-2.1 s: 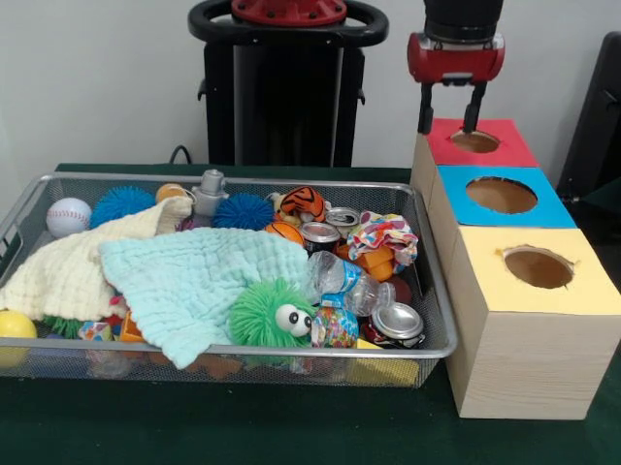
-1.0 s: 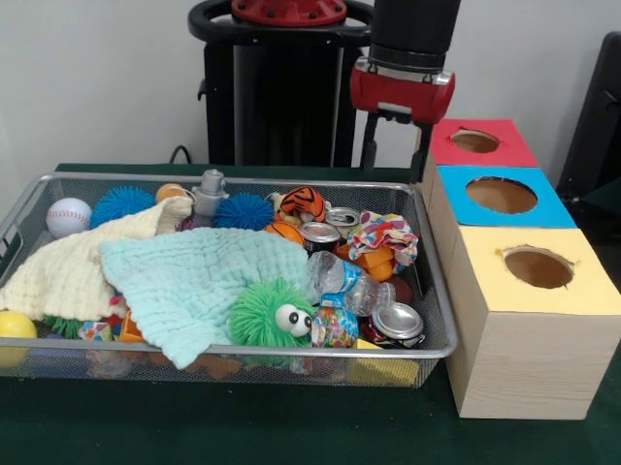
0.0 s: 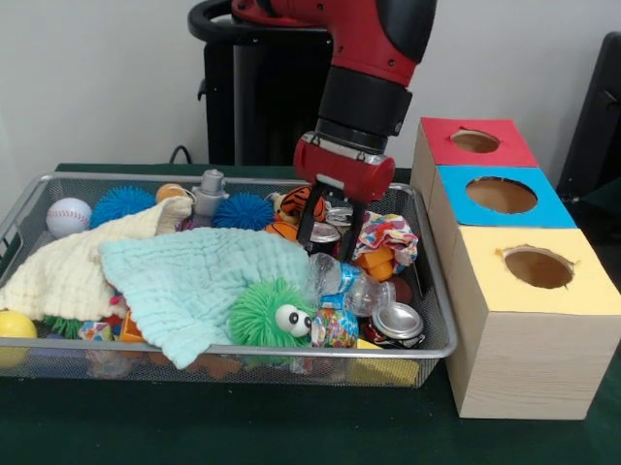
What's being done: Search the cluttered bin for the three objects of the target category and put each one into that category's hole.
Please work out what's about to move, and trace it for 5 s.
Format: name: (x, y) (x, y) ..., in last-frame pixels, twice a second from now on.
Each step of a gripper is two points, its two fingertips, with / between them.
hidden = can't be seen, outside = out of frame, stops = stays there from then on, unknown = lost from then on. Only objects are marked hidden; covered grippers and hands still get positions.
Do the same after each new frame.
crushed clear plastic bottle with blue label: (346, 285) (350, 286) (357, 289) (363, 294) (363, 294) (363, 294) (361, 295) (358, 302) (366, 306) stops
gripper: (330, 255)/(300, 242) (330, 265)/(301, 251) (342, 265)/(313, 252) (362, 251)/(332, 239) (371, 248)/(340, 236) (358, 263)/(328, 250) (339, 277)/(310, 264) (340, 287)/(313, 276) (388, 274)/(357, 263) (397, 268)/(365, 258) (382, 276)/(352, 263)

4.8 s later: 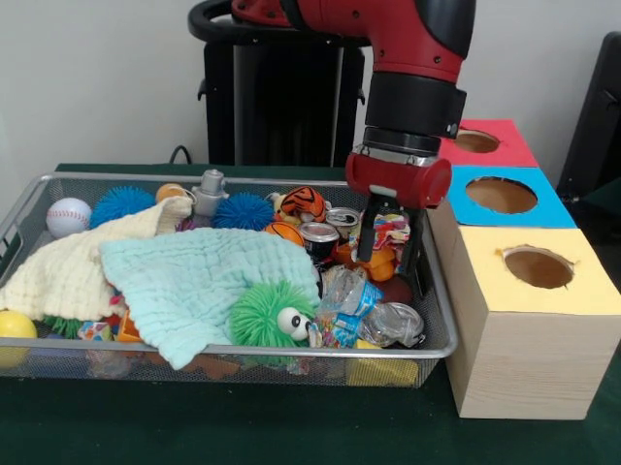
crushed clear plastic bottle with blue label: (366, 306) (366, 306) (365, 308) (366, 316) (377, 324) (383, 325) stops
gripper: (392, 270)/(361, 259) (378, 278)/(348, 266) (361, 283)/(333, 270) (334, 306)/(307, 293) (351, 321)/(322, 309) (363, 325)/(334, 314) (365, 326)/(336, 314) (365, 328)/(337, 317) stops

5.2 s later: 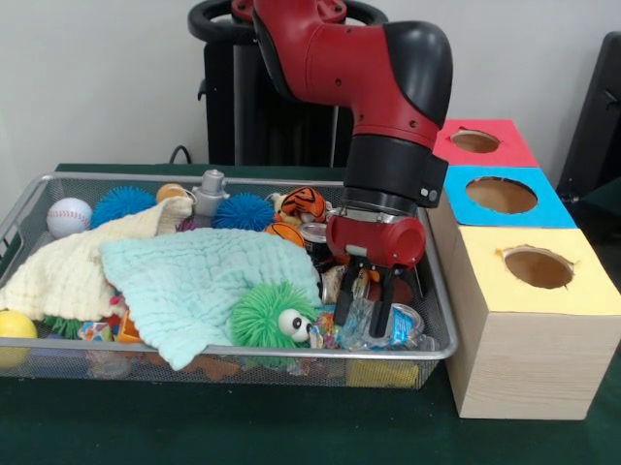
crushed clear plastic bottle with blue label: (384, 326) (385, 328) (386, 330) (386, 330) (387, 330) (388, 328) (398, 311) (406, 301) (438, 275) (439, 267) (435, 264)
gripper: (365, 332)/(339, 322) (374, 339)/(350, 330) (378, 342)/(357, 334) (379, 342)/(358, 335) (379, 341)/(358, 334) (381, 338)/(359, 331) (396, 316)/(371, 309) (413, 301)/(386, 294) (450, 273)/(422, 268) (448, 265)/(420, 259) (444, 264)/(417, 258)

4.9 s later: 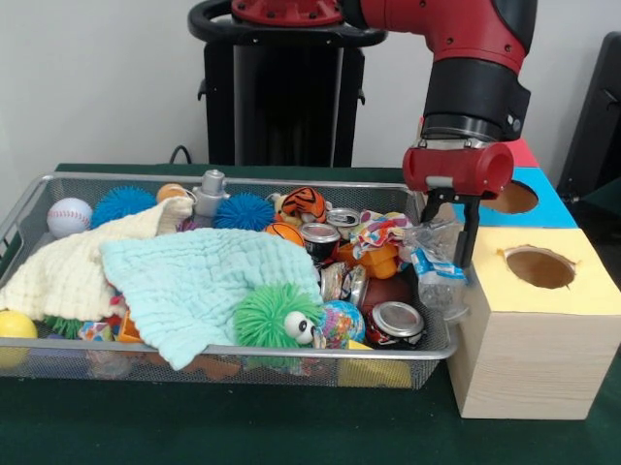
crushed clear plastic bottle with blue label: (437, 265) (428, 260) (392, 226) (393, 185) (442, 151) (470, 141) (482, 149) (498, 158) (502, 163) stops
gripper: (445, 264)/(417, 259) (434, 257)/(407, 251) (390, 234)/(362, 229) (393, 179)/(364, 174) (455, 145)/(423, 141) (480, 136)/(446, 133) (486, 144)/(453, 141) (511, 155)/(478, 151) (512, 159)/(479, 154) (503, 165)/(472, 158) (509, 164)/(478, 158)

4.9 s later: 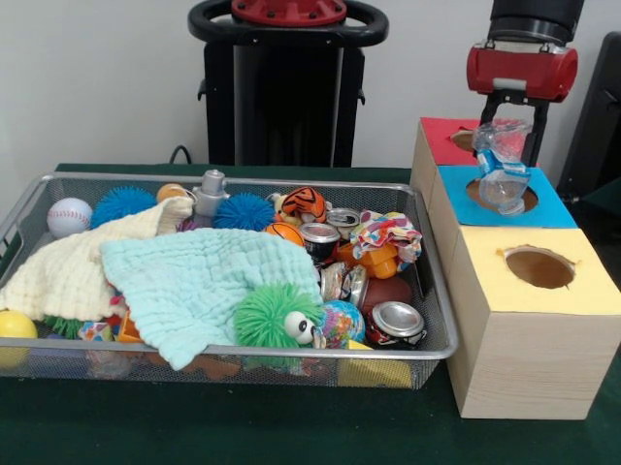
crushed clear plastic bottle with blue label: (503, 165) (505, 165) (505, 165) (503, 165) (498, 167) (494, 169) (495, 163) (504, 155) (512, 151) (517, 149) (502, 156)
gripper: (508, 164)/(477, 158) (511, 163)/(479, 157) (511, 163)/(479, 157) (513, 165)/(477, 158) (506, 171)/(473, 161) (502, 171)/(470, 161) (503, 162)/(470, 153) (514, 152)/(479, 144) (528, 144)/(492, 137) (526, 148)/(490, 140) (511, 155)/(476, 146)

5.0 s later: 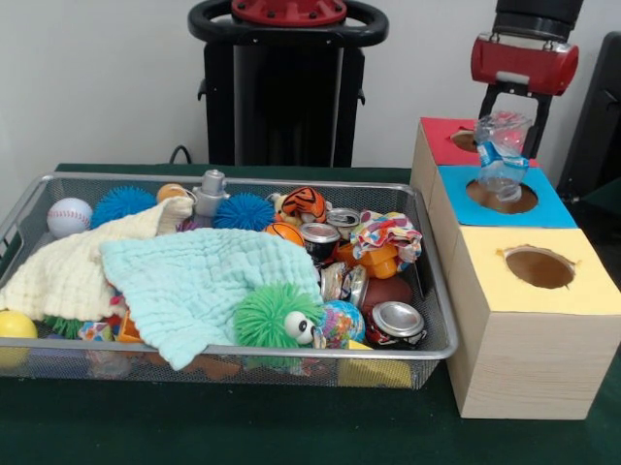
crushed clear plastic bottle with blue label: (502, 156) (490, 162) (492, 173) (495, 174) (495, 180) (493, 182) (493, 183) (492, 184) (487, 185) (482, 185) (480, 186)
gripper: (503, 159)/(468, 150) (494, 169)/(467, 161) (495, 175)/(470, 168) (500, 179)/(468, 169) (501, 182)/(468, 173) (499, 185)/(467, 175) (497, 189)/(464, 178) (496, 189)/(463, 178) (485, 190)/(453, 177) stops

